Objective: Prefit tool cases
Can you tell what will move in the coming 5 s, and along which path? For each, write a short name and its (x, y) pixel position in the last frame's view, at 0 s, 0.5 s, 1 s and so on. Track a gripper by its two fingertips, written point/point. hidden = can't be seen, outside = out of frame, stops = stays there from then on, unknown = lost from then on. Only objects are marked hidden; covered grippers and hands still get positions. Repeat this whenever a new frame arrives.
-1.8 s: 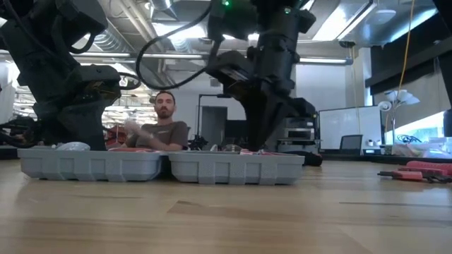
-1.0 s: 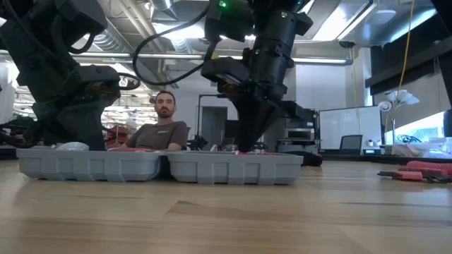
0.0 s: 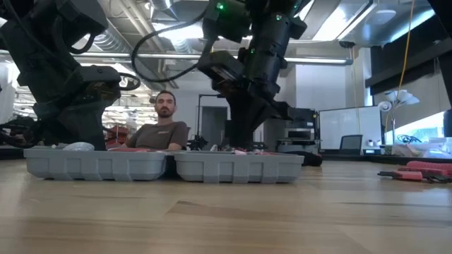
pink-handled tool: (268, 154) (267, 154) (265, 154) (264, 154) (264, 154) (264, 154) (264, 154) (265, 154) (265, 154) (265, 154) (267, 141)
robot's right gripper: (237, 147)/(237, 147) (222, 151)/(222, 151) (228, 159)/(228, 159) (219, 131)/(219, 131) (226, 148)/(226, 148) (229, 153)/(229, 153) (247, 157)/(247, 157) (240, 132)/(240, 132) (255, 118)/(255, 118) (248, 132)/(254, 140) (249, 148)/(256, 155)

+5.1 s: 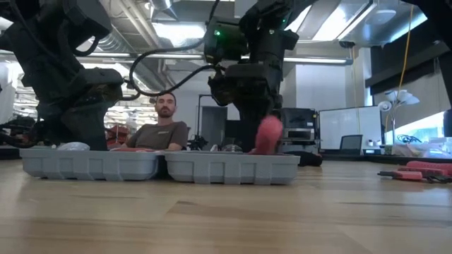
pink-handled tool: (267, 138) (268, 153) stops
robot's right gripper: (250, 154)/(256, 160) (249, 144)/(255, 153) (258, 133)/(252, 140) (253, 148)/(235, 143) (252, 162)/(233, 156) (234, 160)/(232, 159) (229, 145)/(229, 145) (232, 127)/(232, 127) (238, 141)/(232, 143) (240, 151)/(234, 152) (246, 166)/(240, 165)

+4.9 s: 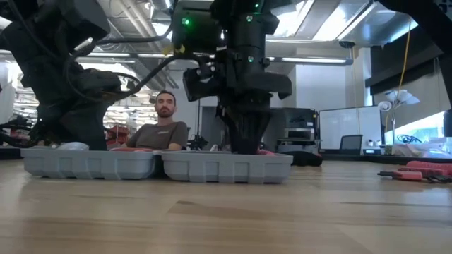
gray plastic tool case: (157, 165) (159, 164) (159, 164) (159, 164) (159, 164) (159, 165) (122, 163) (133, 163) stops
pink hex key holder: (248, 153) (245, 149) (233, 127) (228, 107) (260, 118) (302, 148) (314, 169) stops
pink-handled tool: (264, 153) (266, 153) (266, 153) (266, 153) (266, 153) (267, 153) (223, 152) (234, 152) stops
robot's left gripper: (97, 166)/(103, 162) (97, 166)/(104, 162) (97, 166)/(104, 162) (97, 165)/(104, 162) (97, 165)/(104, 162) (97, 164)/(104, 160) (81, 160)/(89, 158) (100, 132)/(107, 127) (166, 104)/(168, 102) (264, 119)/(264, 119) (300, 162)/(300, 162)
robot's right gripper: (246, 166)/(241, 166) (241, 159)/(240, 159) (239, 130)/(239, 131) (225, 100)/(225, 101) (253, 112)/(254, 114) (297, 152)/(298, 153) (305, 158)/(324, 168) (316, 136)/(333, 145) (349, 141)/(356, 144) (346, 146)/(346, 146) (335, 159)/(335, 159)

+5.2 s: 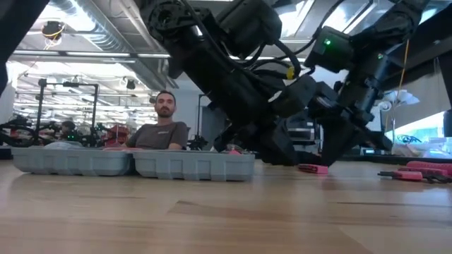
gray plastic tool case: (133, 163) (125, 163) (114, 164) (104, 163) (95, 163) stops
pink hex key holder: (314, 169) (314, 169) (314, 169) (314, 169) (312, 169) (307, 169) (302, 169) (300, 169) (300, 169) (299, 169) (296, 169)
pink-handled tool: (234, 152) (227, 152) (217, 152) (207, 151) (198, 151) stops
robot's left gripper: (293, 159)/(293, 159) (297, 170)/(297, 170) (276, 177)/(276, 177) (251, 144)/(251, 144) (285, 158)/(285, 158) (290, 172)/(290, 172) (279, 175)/(279, 175) (276, 176)/(276, 176) (277, 175)/(277, 175) (276, 177)/(276, 177) (273, 179)/(273, 179)
robot's right gripper: (326, 166)/(326, 166) (322, 171)/(322, 171) (319, 170)/(319, 170) (318, 168)/(318, 168) (324, 170)/(324, 170) (323, 172)/(323, 172) (314, 171)/(314, 171) (311, 170)/(311, 170) (309, 169)/(309, 169) (304, 173)/(304, 173) (298, 170)/(298, 170)

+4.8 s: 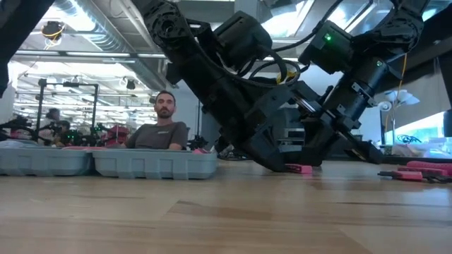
robot's left gripper: (274, 179)/(274, 179) (269, 181)/(269, 181) (272, 181)/(272, 181) (272, 181)/(272, 181) (271, 179)/(271, 179) (273, 180)/(273, 180) (273, 180)/(273, 180) (275, 179)/(275, 179) (274, 175)/(274, 175) (237, 167)/(237, 167) (225, 93)/(225, 93)
robot's right gripper: (301, 170)/(301, 170) (299, 172)/(299, 172) (316, 174)/(316, 174) (313, 175)/(313, 175) (305, 174)/(305, 174) (313, 178)/(313, 178) (318, 177)/(318, 177) (310, 172)/(310, 172) (319, 176)/(319, 176) (324, 172)/(325, 172) (313, 139)/(317, 147)

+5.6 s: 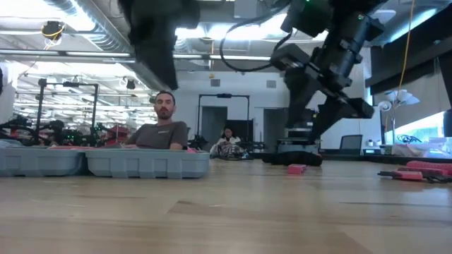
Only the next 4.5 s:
pink hex key holder: (297, 169) (297, 169) (297, 169) (297, 169) (297, 169) (297, 169) (297, 169) (283, 158) (259, 138) (240, 123)
robot's left gripper: (177, 88)/(177, 88) (150, 103)/(150, 103) (141, 99)/(141, 99) (145, 100)/(145, 100) (145, 101)/(145, 101) (144, 101)/(144, 101) (144, 101)/(144, 101) (144, 101)/(144, 101) (144, 101)/(144, 101) (131, 109)/(131, 109)
robot's right gripper: (292, 129)/(312, 141) (275, 130)/(298, 140) (297, 127)/(300, 135) (291, 159)/(299, 157) (295, 173)/(301, 171) (301, 183)/(306, 178) (297, 179)/(301, 175) (290, 173)/(295, 170) (285, 160)/(290, 159) (222, 110)/(227, 116)

